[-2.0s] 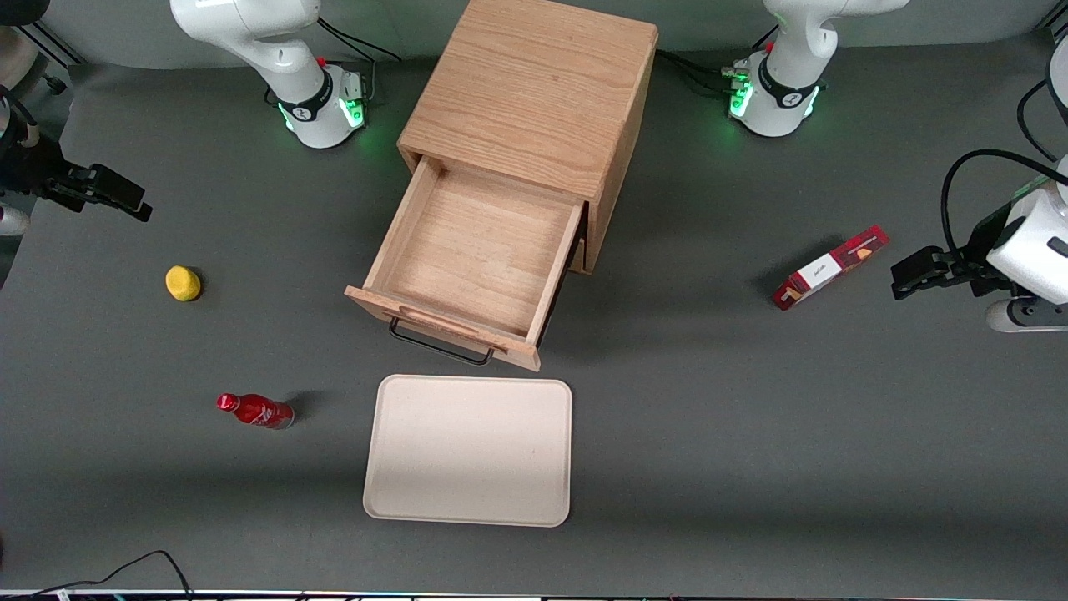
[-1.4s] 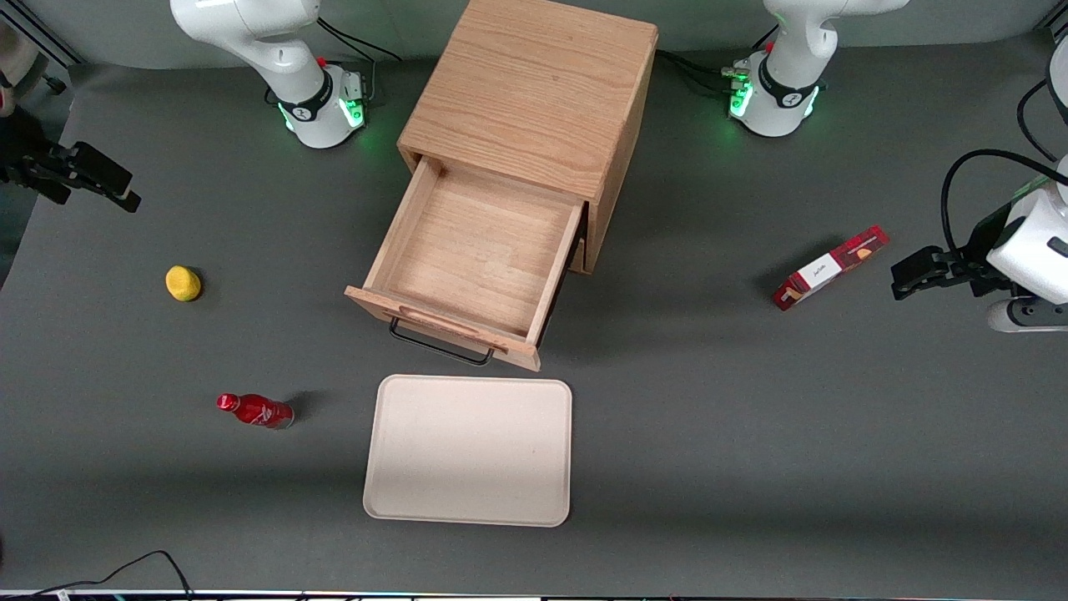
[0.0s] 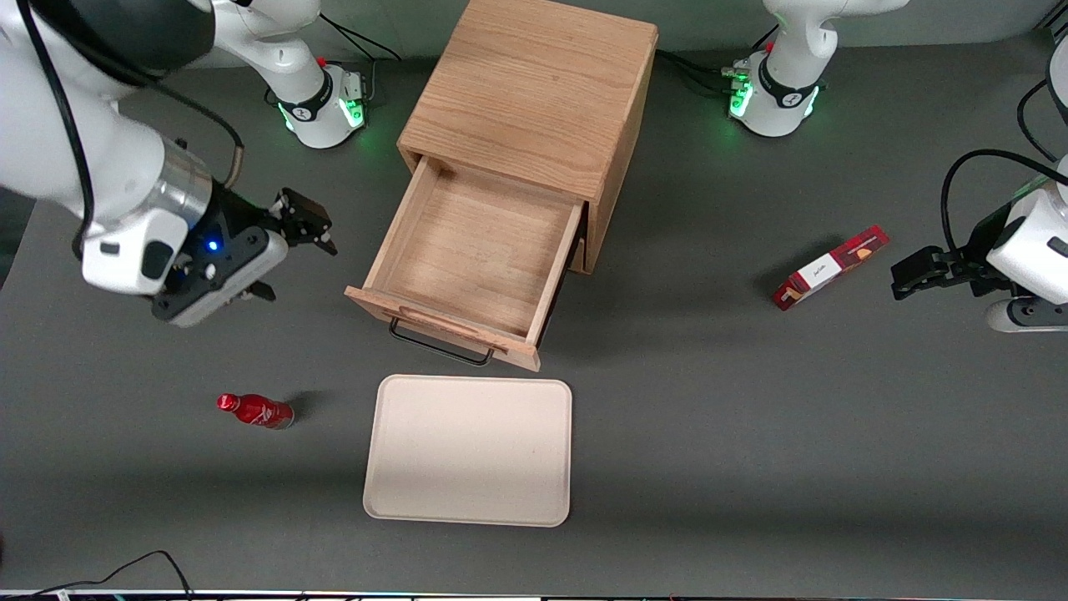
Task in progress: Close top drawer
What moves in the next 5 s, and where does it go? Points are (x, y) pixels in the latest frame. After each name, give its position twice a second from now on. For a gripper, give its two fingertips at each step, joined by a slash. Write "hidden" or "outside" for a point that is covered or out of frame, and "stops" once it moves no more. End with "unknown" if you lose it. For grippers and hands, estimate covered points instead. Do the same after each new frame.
wooden top drawer: (474, 260) (474, 260) (474, 260) (474, 260) (474, 260) (474, 260) (474, 260) (474, 260) (475, 260) (482, 245) (490, 225)
gripper: (276, 294)/(332, 252) (311, 354)/(356, 303) (340, 367)/(375, 317) (363, 369)/(394, 322) (374, 381)/(406, 335) (396, 383)/(425, 338) (403, 382)/(432, 339) (408, 382)/(437, 339) (411, 384)/(439, 342) (429, 371)/(455, 327) (436, 341)/(460, 297)

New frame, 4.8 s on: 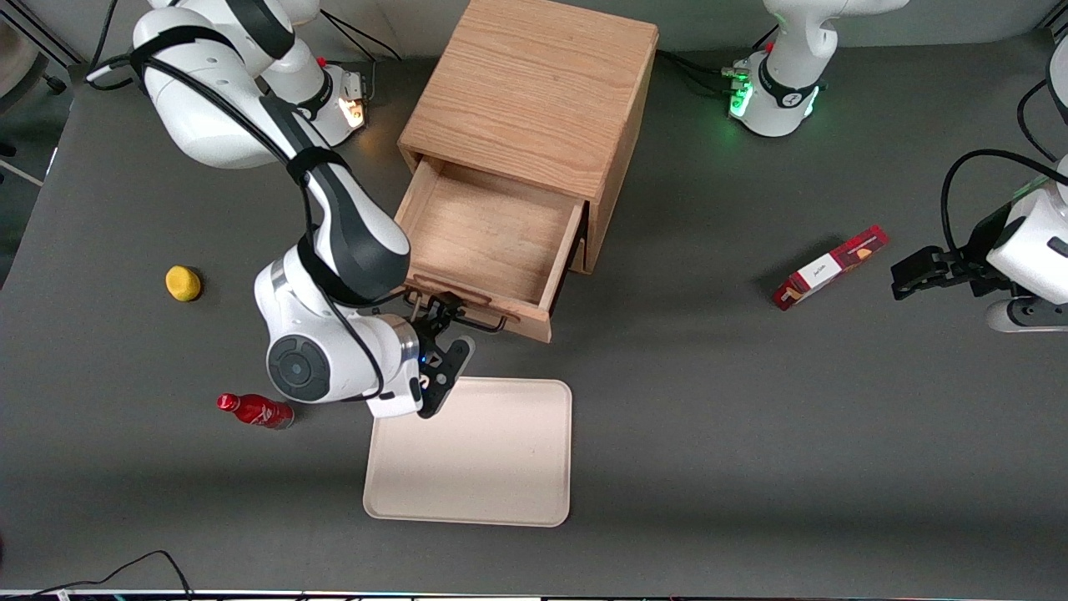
wooden top drawer: (486, 235) (495, 214) (502, 197) (508, 186) (512, 177) (519, 163) (522, 155) (524, 149) stops
gripper: (434, 357)/(459, 313) (439, 328)/(462, 284) (443, 306)/(466, 261) (450, 294)/(472, 248) (457, 284)/(478, 237) (466, 270)/(486, 223) (474, 253)/(493, 207) (478, 245)/(497, 199) (478, 240)/(498, 192) (471, 218)/(494, 165) (369, 122)/(426, 85)

